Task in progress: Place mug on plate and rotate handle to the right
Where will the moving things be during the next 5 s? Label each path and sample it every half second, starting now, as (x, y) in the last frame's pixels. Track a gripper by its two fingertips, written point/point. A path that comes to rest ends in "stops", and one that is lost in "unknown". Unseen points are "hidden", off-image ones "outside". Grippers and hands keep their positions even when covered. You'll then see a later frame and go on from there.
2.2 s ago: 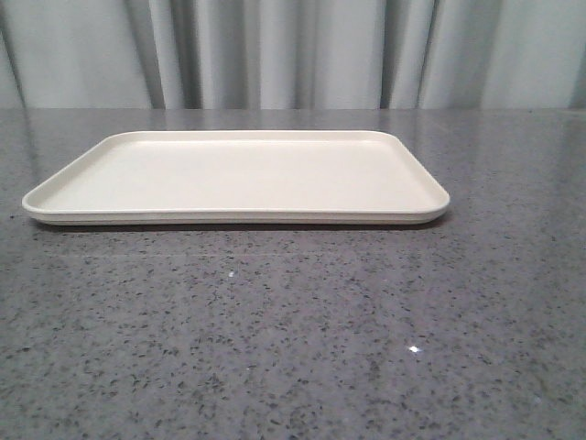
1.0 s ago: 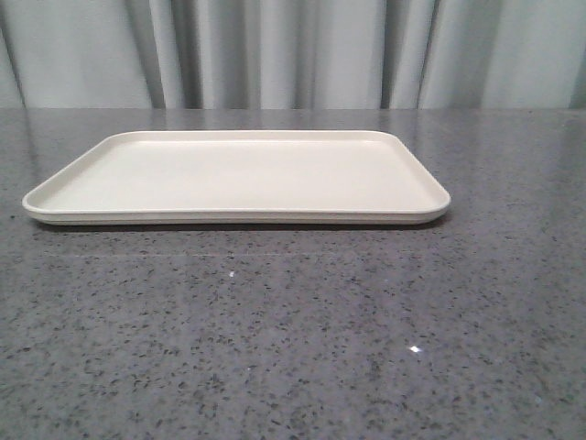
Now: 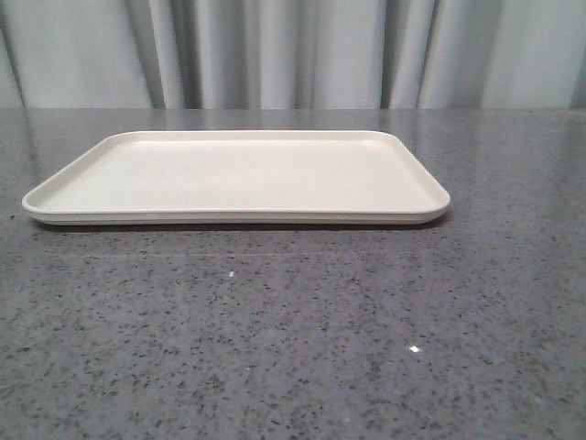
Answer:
white smiley mug with black handle: hidden hidden hidden hidden (174, 24) (223, 106) (235, 122) (241, 125) (242, 126) (243, 128) (245, 132)
left gripper: outside outside outside outside outside (187, 59)/(173, 58) (201, 77)/(186, 73) (206, 85)/(190, 80) (207, 86)/(190, 82) (217, 65)/(193, 62) (229, 38)/(196, 37)

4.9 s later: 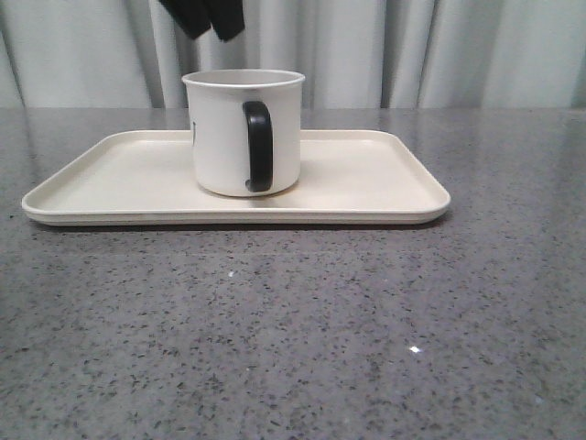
right gripper: outside outside outside outside outside outside outside outside outside (259, 43)/(315, 56) (258, 76)/(314, 89)

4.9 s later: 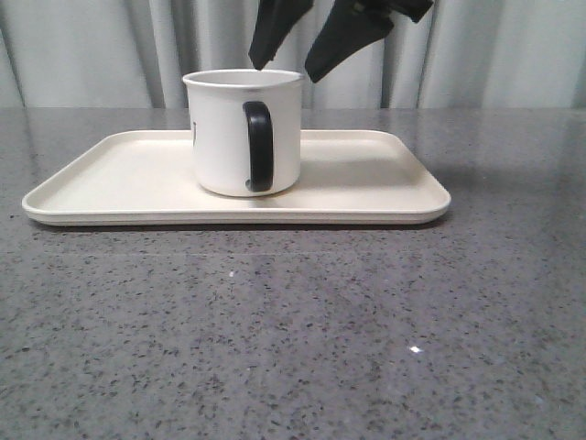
white smiley mug with black handle: (245, 132) (248, 130) (244, 124) (274, 66) (305, 7) (289, 67) (276, 93) (266, 106) (263, 130) stops
right gripper: (258, 69)/(314, 82) (259, 104)/(314, 121) (287, 110)/(300, 115) outside outside outside (268, 62)/(275, 59) (258, 75)/(265, 71) (255, 100)/(263, 96) stops

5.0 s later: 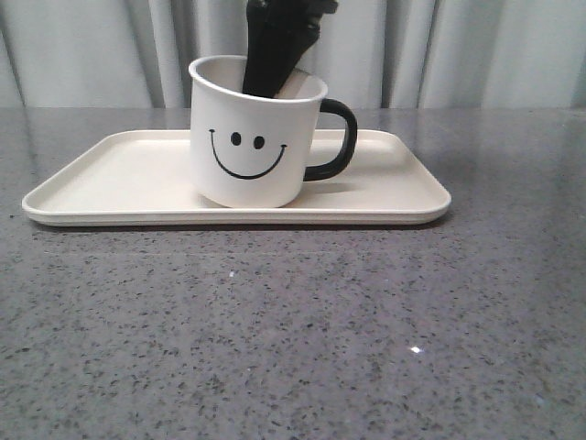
white smiley mug with black handle: (262, 132) (256, 136) (250, 139) stops
right gripper: (255, 102)/(263, 97) (251, 96)/(261, 89) (247, 89)/(258, 81) (245, 75)/(257, 66) (244, 63)/(256, 55) outside outside outside outside outside outside

